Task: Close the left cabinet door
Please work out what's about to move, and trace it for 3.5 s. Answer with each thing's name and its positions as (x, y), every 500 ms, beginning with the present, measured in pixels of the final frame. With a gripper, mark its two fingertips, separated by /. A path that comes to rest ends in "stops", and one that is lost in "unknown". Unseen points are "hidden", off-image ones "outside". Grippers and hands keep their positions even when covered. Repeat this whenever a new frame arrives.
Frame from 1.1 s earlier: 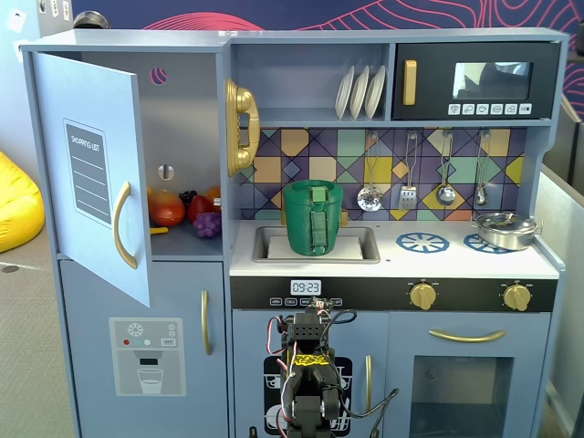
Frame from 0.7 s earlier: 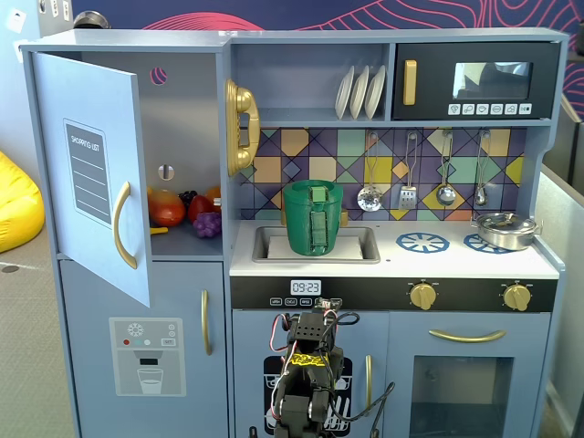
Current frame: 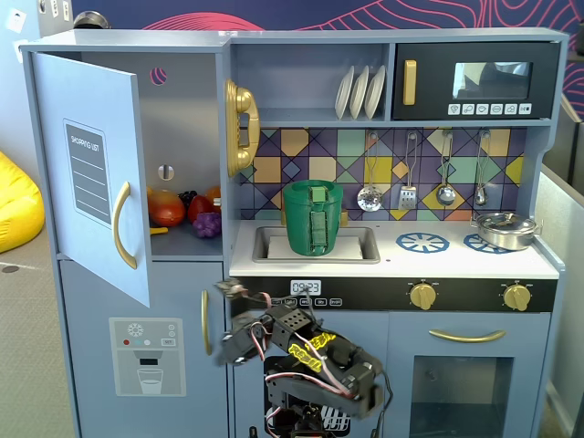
blue cabinet door with shopping list: (94, 170) (94, 170) (94, 170) (98, 168) (122, 159) (131, 154) stops
black robot gripper: (220, 346)/(216, 361) (124, 340)/(118, 352) (76, 316)/(72, 331) (76, 291)/(72, 304) (141, 254)/(134, 266) (175, 253)/(165, 265) (284, 311)/(281, 323) (307, 341)/(307, 354)

